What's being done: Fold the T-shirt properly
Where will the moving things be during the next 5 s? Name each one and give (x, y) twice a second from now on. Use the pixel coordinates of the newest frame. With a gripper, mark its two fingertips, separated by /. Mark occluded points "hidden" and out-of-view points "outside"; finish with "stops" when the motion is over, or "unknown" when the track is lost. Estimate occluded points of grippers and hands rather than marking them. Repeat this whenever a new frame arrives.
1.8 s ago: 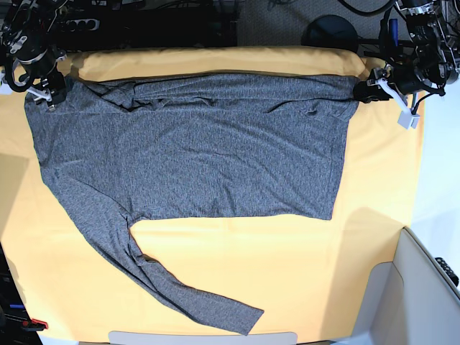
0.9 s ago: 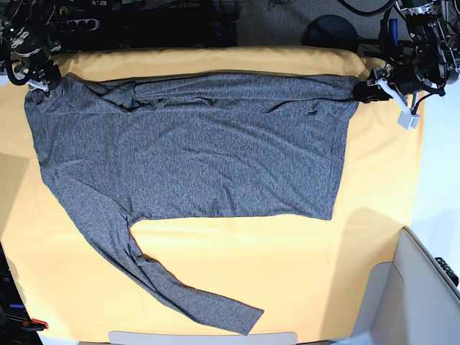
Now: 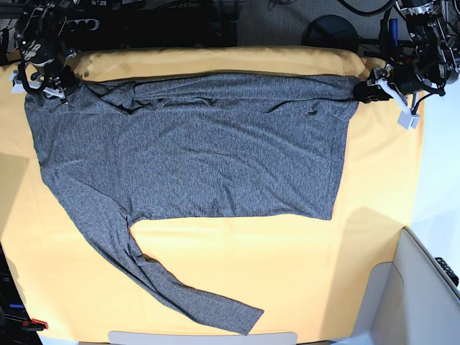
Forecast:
robot's left gripper: (363, 91)/(355, 91) (361, 91)/(354, 92) (361, 92)/(354, 92) (361, 92)/(354, 92) (362, 95)/(354, 95) (362, 95)/(355, 96) (366, 101)/(358, 101) (385, 137)/(375, 136) (389, 167)/(381, 169) (382, 169)/(374, 170) (383, 168)/(375, 169)
robot's right gripper: (77, 93)/(73, 80) (75, 89)/(75, 88) (72, 132)/(71, 131) (80, 137)/(80, 136) (63, 131)/(63, 130) (64, 136)/(63, 126) (63, 158)/(64, 139) (55, 178)/(58, 158) (41, 209)/(41, 190) (66, 236)/(52, 229) (83, 222)/(71, 220)

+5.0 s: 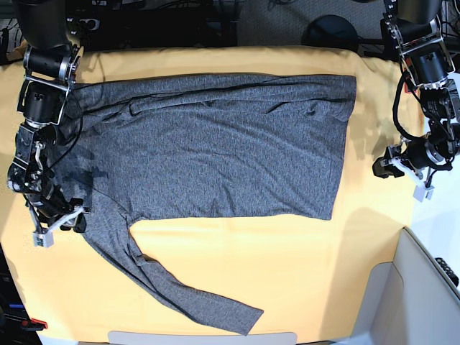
robot's left gripper: (383, 168)/(375, 169) (386, 168)/(377, 169) (385, 161)/(376, 163) (384, 158)/(376, 160) (384, 158)/(376, 160) (385, 161)/(376, 163) (367, 185)/(357, 188) (341, 204)/(330, 208) (328, 209)/(316, 212) (315, 209)/(314, 209) (334, 218)/(333, 218)
robot's right gripper: (83, 224)/(72, 222) (62, 224)/(54, 220) (69, 209)/(58, 207) (62, 205)/(52, 202) (79, 212)/(70, 209) (84, 212)/(78, 209) (83, 209)/(81, 209) (86, 210)/(83, 209) (87, 209)/(84, 208) (87, 209)/(84, 208) (85, 204)/(82, 203)

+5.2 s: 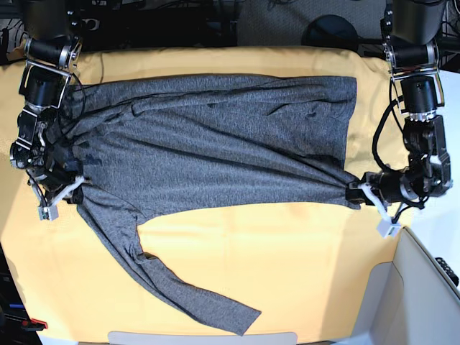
grey long-sleeved T-shirt: (187, 156) (183, 147) (180, 145) (180, 145) (180, 145) (180, 145) (180, 146) (179, 144) (176, 136) (174, 130) (175, 127)
robot's left gripper: (345, 197)/(344, 197) (356, 173)/(355, 173) (351, 158)/(350, 157) (350, 159)/(349, 158) (350, 159)/(349, 158) (350, 159)/(349, 158) (350, 159)/(349, 158) (348, 159)/(347, 159) (348, 156)/(347, 156) (352, 133)/(351, 133) (349, 118)/(349, 117)
robot's right gripper: (82, 199)/(79, 198) (55, 184)/(52, 184) (45, 173)/(36, 173) (68, 198)/(53, 195) (88, 209)/(73, 206) (103, 205)/(88, 202) (103, 201)/(102, 201) (81, 216)/(81, 216) (53, 180)/(53, 180) (59, 147)/(58, 147) (61, 130)/(60, 130)

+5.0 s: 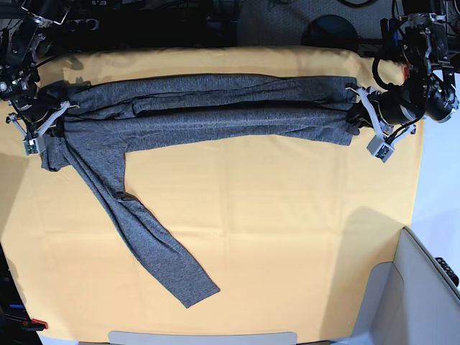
grey long-sleeved T-shirt: (175, 127) (175, 127) (175, 127) (175, 127) (175, 127) (178, 126) (184, 122) stops
robot's left gripper: (349, 118)/(349, 117) (363, 118)/(349, 111) (377, 137)/(363, 130) (377, 143)/(363, 136) (377, 143)/(363, 136) (377, 143)/(363, 136) (370, 143)/(356, 136) (369, 142)/(355, 135) (366, 140)/(352, 133) stops
robot's right gripper: (61, 130)/(60, 130) (69, 134)/(48, 137) (56, 208)/(38, 207) (103, 212)/(89, 208) (115, 207)/(101, 204) (116, 202)/(115, 202) (146, 164)/(144, 165) (184, 118)/(183, 119) (192, 104)/(184, 111) (196, 180)/(174, 188) (173, 229)/(165, 225)

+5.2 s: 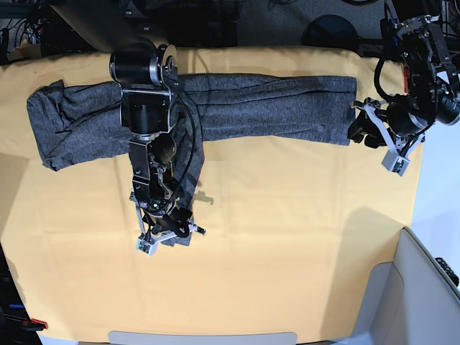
robot's left gripper: (363, 139)/(349, 132) (356, 134)/(342, 127) (355, 134)/(342, 127) (355, 134)/(342, 127) (355, 134)/(342, 128) (355, 134)/(341, 128) (355, 134)/(342, 127) (355, 134)/(341, 127) (356, 134)/(342, 128) (388, 152)/(374, 149) (407, 157)/(394, 155)
robot's right gripper: (179, 228)/(172, 224) (177, 232)/(161, 221) (191, 236)/(173, 228) (191, 230)/(173, 222) (181, 226)/(163, 217) (171, 222)/(153, 213) (166, 219)/(158, 215) (178, 224)/(177, 223) (254, 205)/(253, 205) (303, 164)/(302, 164) (334, 141)/(334, 142)

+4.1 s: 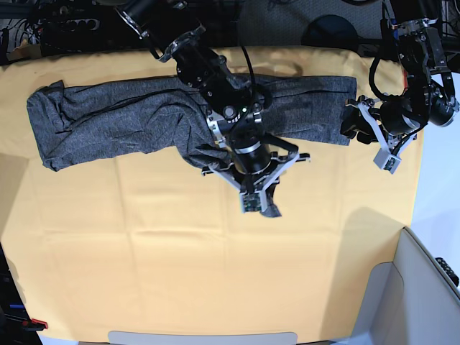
robot's left gripper: (356, 134)/(342, 128) (399, 157)/(385, 154) (408, 156)/(394, 154) (415, 156)/(401, 154) (414, 156)/(401, 154) (420, 135)/(406, 132) (369, 116)/(356, 106) (368, 117)/(350, 106) (361, 118)/(348, 115) (355, 119)/(343, 116) (340, 115)/(329, 111)
robot's right gripper: (268, 190)/(267, 190) (309, 165)/(308, 165) (333, 139)/(332, 140) (339, 121)/(338, 122) (347, 86)/(330, 110) (278, 178)/(247, 188) (178, 173)/(149, 165) (109, 137)/(87, 123) (84, 121)/(63, 106) (85, 120)/(63, 105) (89, 119)/(68, 104)

